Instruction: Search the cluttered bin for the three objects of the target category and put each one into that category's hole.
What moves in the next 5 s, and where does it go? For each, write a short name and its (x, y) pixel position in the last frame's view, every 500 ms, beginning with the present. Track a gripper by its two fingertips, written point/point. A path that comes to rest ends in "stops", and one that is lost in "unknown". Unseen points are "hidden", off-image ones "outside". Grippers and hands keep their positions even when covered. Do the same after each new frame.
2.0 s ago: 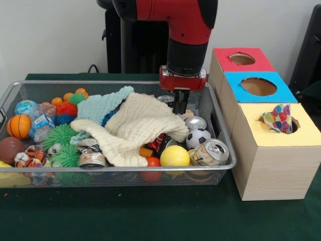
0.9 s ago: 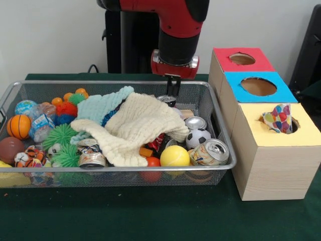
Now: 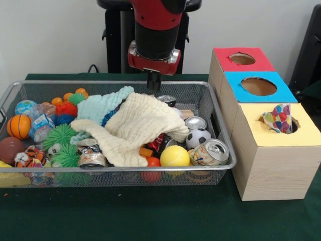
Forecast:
robot gripper: (150, 90)/(156, 91) (143, 107)/(150, 108) (136, 125)/(143, 126) (111, 130)/(118, 132) (93, 133)/(101, 135) (95, 136)/(102, 137) (108, 134)/(115, 135) (112, 119)/(119, 119) (103, 106)/(111, 107) (85, 121)/(93, 122) (69, 138)/(78, 139)

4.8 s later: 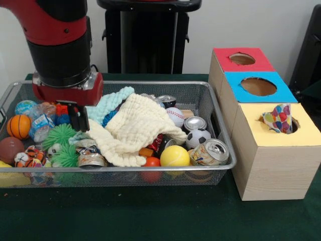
robot gripper: (76, 131)/(85, 132) (59, 150)/(68, 151) (61, 151)/(70, 152) (63, 152)/(72, 153) (58, 152)/(78, 153) (52, 153)/(78, 155) (39, 165)/(65, 166) (31, 175)/(56, 176) (34, 178)/(52, 178) (39, 179)/(47, 179) (43, 171)/(52, 171)

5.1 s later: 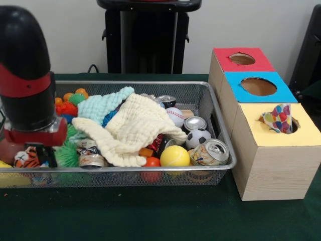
crumpled polka-dot paper: (40, 166) (58, 146) (80, 123) (95, 98) (127, 64) (165, 56) (189, 57) (205, 61) (228, 62) (259, 72) (262, 84)
orange toy tiger: (29, 159) (9, 161) stops
robot gripper: (45, 168)/(54, 169) (78, 127)/(87, 128) (99, 95)/(108, 96) (105, 67)/(115, 69) (128, 31)/(139, 32) (170, 21)/(181, 23) (194, 22)/(205, 25) (211, 26)/(223, 29) (237, 27)/(248, 30) (273, 36)/(284, 40) (282, 62)/(293, 66)

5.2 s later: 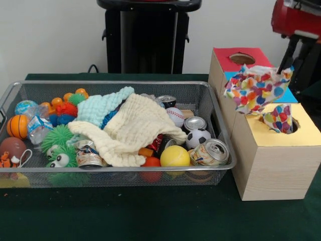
crumpled polka-dot paper: (257, 88) (244, 113) (240, 115) (254, 109) (262, 101) (265, 99) (263, 101) (262, 103) (260, 104) (258, 104) (256, 106)
crumpled polka-dot paper: (278, 120) (278, 120) (278, 120) (280, 122) (280, 122) (280, 122) (280, 122) (280, 124) (279, 128) hidden hidden
robot gripper: (280, 74)/(291, 78) (266, 105)/(278, 109) (261, 115)/(273, 118) (277, 106)/(289, 110) (289, 96)/(301, 100) (293, 93)/(305, 97) (289, 98)/(300, 101) (286, 111)/(297, 114) (282, 126)/(292, 129) (280, 132)/(290, 135) (276, 142)/(286, 145)

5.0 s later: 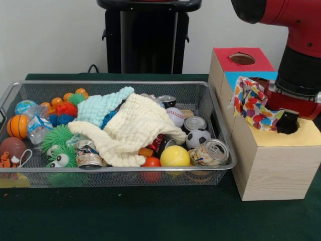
robot gripper: (276, 142)/(286, 145) (274, 145)/(284, 148) (270, 147)/(280, 150) stops

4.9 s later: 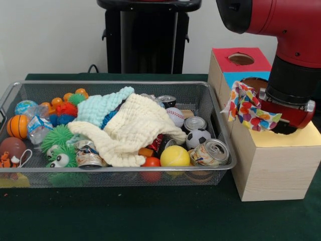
robot gripper: (268, 149)/(278, 152) (268, 149)/(278, 152) (268, 149)/(278, 152) (268, 149)/(278, 152) (267, 149)/(277, 153) (267, 150)/(277, 153) (265, 149)/(275, 152) (263, 144)/(273, 148) (261, 134)/(271, 137) (262, 125)/(273, 129) (262, 123)/(273, 127)

